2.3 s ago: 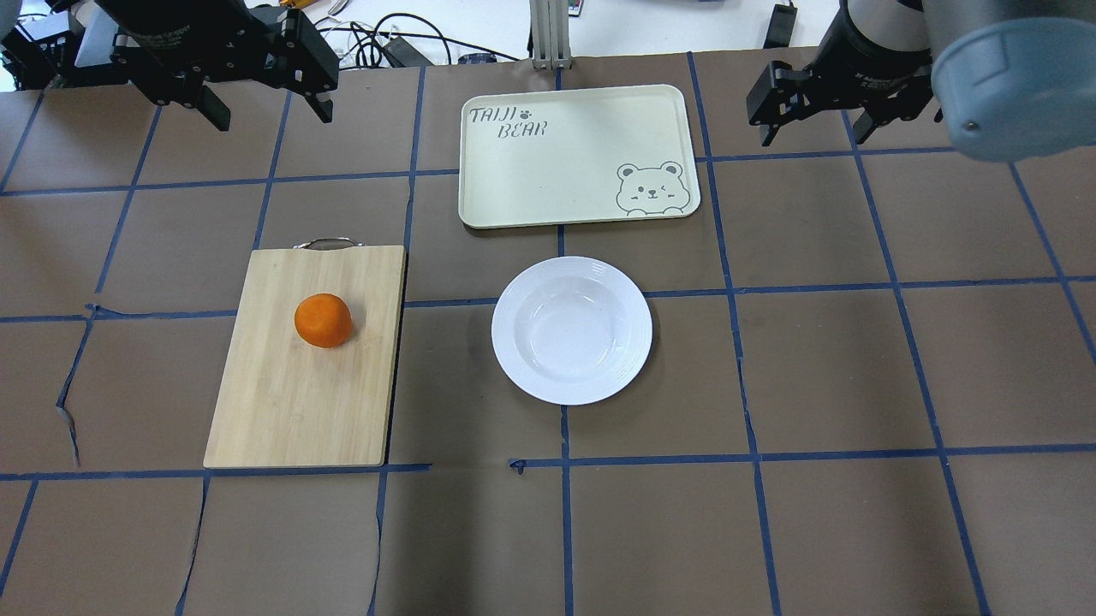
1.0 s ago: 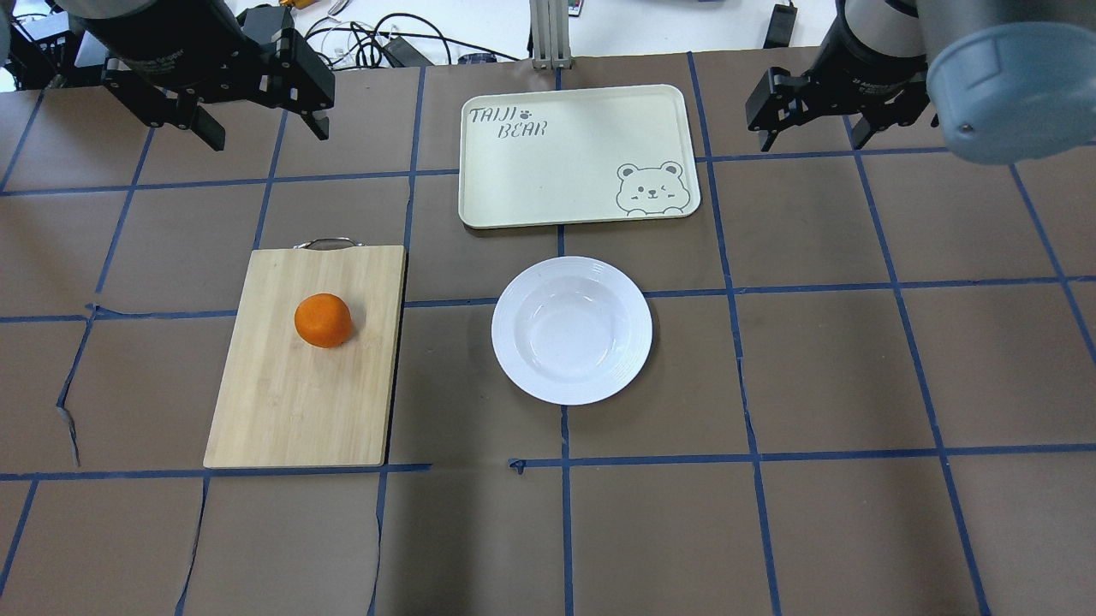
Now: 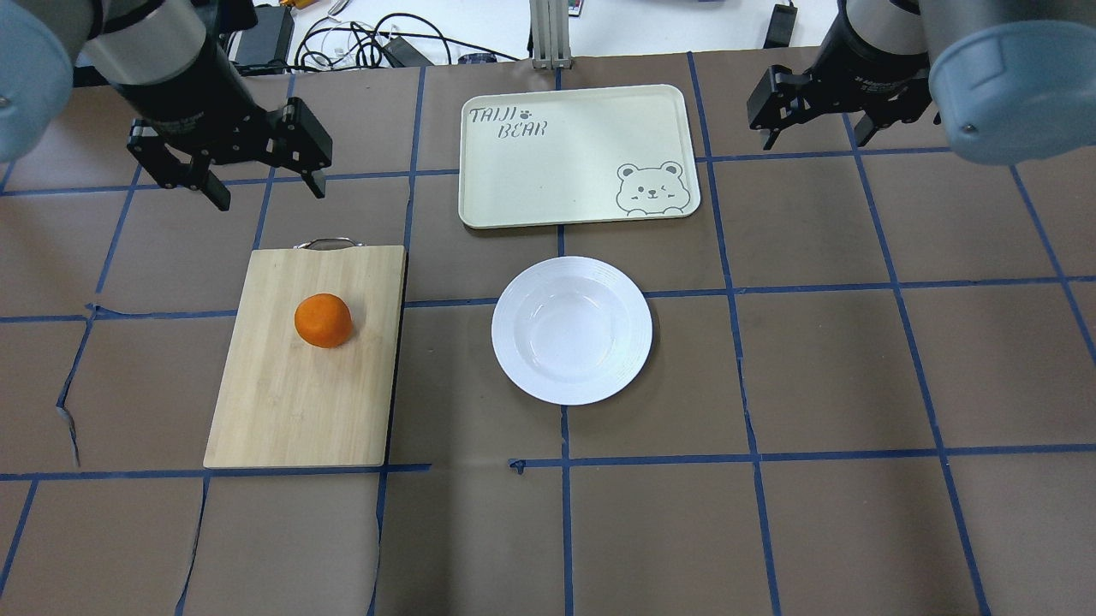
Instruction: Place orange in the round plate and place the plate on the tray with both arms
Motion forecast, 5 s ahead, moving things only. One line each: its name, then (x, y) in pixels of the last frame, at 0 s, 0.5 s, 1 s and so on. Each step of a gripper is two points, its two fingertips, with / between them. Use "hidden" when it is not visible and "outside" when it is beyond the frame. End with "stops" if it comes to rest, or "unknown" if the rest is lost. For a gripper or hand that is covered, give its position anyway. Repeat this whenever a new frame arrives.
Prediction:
orange: (324, 320) (324, 320) (324, 320) (322, 320) (363, 312) (442, 297) (534, 315) (572, 332) stops
robot's left gripper: (230, 204)/(318, 193) (259, 281)/(331, 268) (275, 315)/(342, 306) (291, 320)/(351, 312) (315, 309)/(361, 301) (411, 298)/(457, 284) (537, 321)/(583, 303) (527, 322)/(586, 300) (414, 210)/(490, 187) (328, 145)/(421, 124) (314, 192)/(407, 178)
robot's right gripper: (768, 142)/(853, 140) (768, 143)/(854, 141) (768, 143)/(854, 141) (766, 145)/(851, 143) (763, 146)/(847, 144) (761, 148)/(845, 146) (760, 148)/(844, 146) (759, 151)/(843, 149) (758, 161)/(841, 159) (756, 163)/(839, 161) (748, 208)/(827, 207)

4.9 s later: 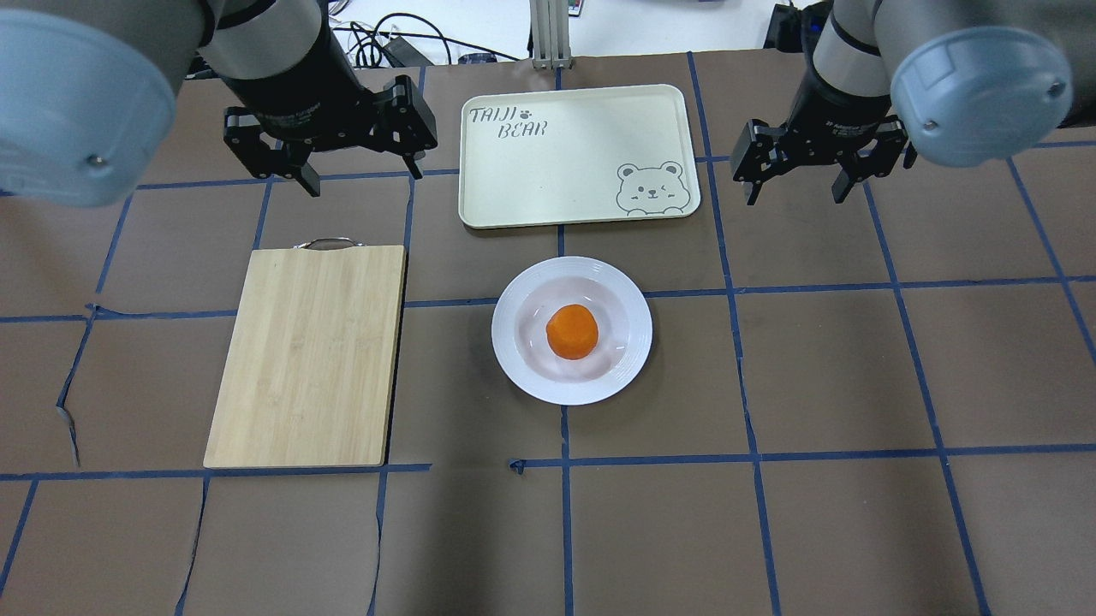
orange: (572, 332) (572, 332) (572, 332) (572, 332) (574, 334) (574, 334) (574, 334) (570, 335) (567, 337) (572, 300) (580, 209)
white round plate: (572, 330) (572, 330) (572, 330) (572, 330) (572, 332) (572, 332) (572, 332) (573, 334) (574, 335) (582, 299) (591, 209)
robot's left gripper: (318, 188)/(411, 172) (279, 184)/(373, 175) (269, 185)/(364, 175) (266, 182)/(361, 172) stops
robot's right gripper: (752, 198)/(832, 198) (714, 222)/(786, 225) (647, 236)/(706, 250) (595, 276)/(646, 292) (597, 274)/(647, 285) (602, 286)/(651, 298) (601, 305)/(651, 321) (604, 329)/(635, 338) (620, 341)/(624, 343) (626, 323)/(631, 325) (637, 230)/(641, 233)

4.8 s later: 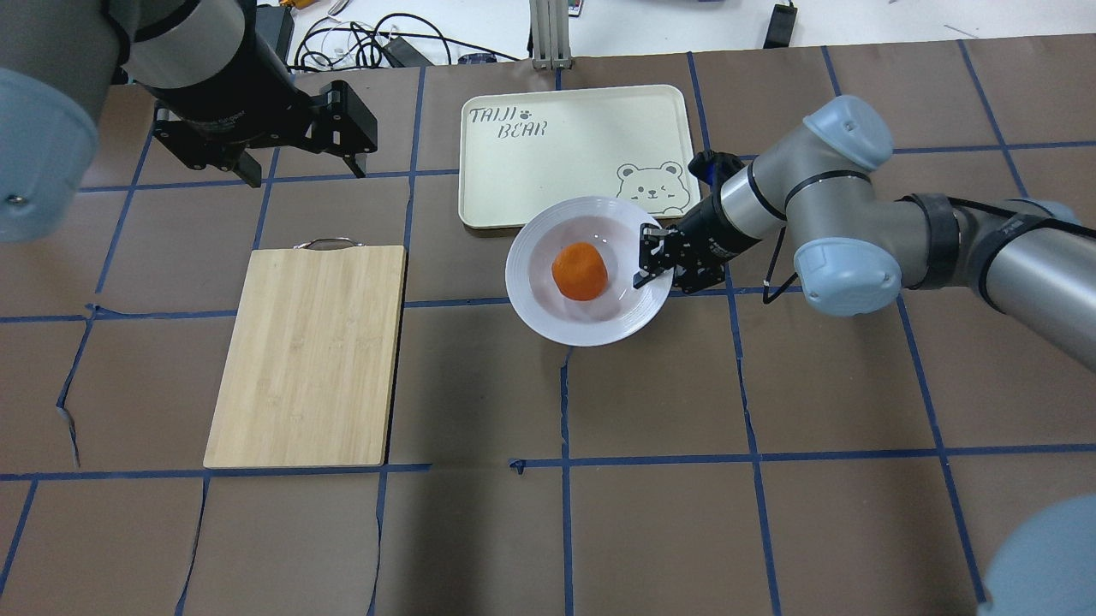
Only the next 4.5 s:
orange: (581, 270) (578, 158) (570, 137) (552, 144) (560, 143) stops
white round plate: (589, 270) (591, 158) (582, 139) stops
robot's right gripper: (635, 283)/(639, 285) (631, 171)/(634, 174) (620, 160)/(623, 163) (620, 151)/(641, 169) (654, 120)/(702, 142) (720, 97)/(785, 101) (750, 87)/(829, 89) (758, 89)/(845, 90) (748, 106)/(836, 108) (741, 117)/(826, 118)

